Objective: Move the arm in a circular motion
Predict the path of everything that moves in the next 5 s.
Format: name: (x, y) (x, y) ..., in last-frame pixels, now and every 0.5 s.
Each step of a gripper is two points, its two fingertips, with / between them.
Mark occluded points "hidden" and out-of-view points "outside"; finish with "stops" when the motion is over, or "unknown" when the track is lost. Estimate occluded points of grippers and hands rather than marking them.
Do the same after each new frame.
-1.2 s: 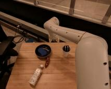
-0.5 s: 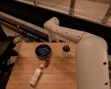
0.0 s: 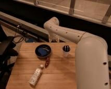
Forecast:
robot's right gripper: (50, 43)/(59, 42) (50, 43)/(59, 42) (50, 43)/(59, 42) (50, 43)/(59, 42) (45, 45)/(54, 44) (41, 48)/(50, 46) (41, 49)/(51, 47) (42, 50)/(52, 48) (44, 50)/(54, 48) (46, 48)/(55, 47) (46, 47)/(55, 46)

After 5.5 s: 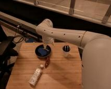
robot's right gripper: (45, 48)/(55, 46) (47, 47)/(53, 46) (57, 45)/(58, 45) (69, 46)/(70, 46) (73, 47)/(74, 47) (67, 46)/(68, 46) (62, 47)/(63, 47) (57, 48)/(58, 48) (57, 49)/(58, 48) (57, 48)/(57, 48) (56, 49)/(56, 49)

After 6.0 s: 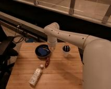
robot's right gripper: (52, 51)/(53, 51) (52, 49)/(53, 49) (49, 49)/(50, 49) (52, 52)/(53, 52) (64, 56)/(65, 56) (69, 51)/(70, 51) (65, 47)/(65, 47) (53, 46)/(54, 46) (47, 52)/(48, 52) (52, 56)/(53, 56) (57, 53)/(58, 54)

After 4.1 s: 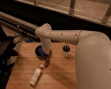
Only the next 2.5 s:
robot's right gripper: (48, 53)/(49, 53) (53, 56)/(54, 56) (58, 52)/(59, 53) (57, 49)/(58, 49) (50, 48)/(50, 48) (47, 53)/(47, 53)

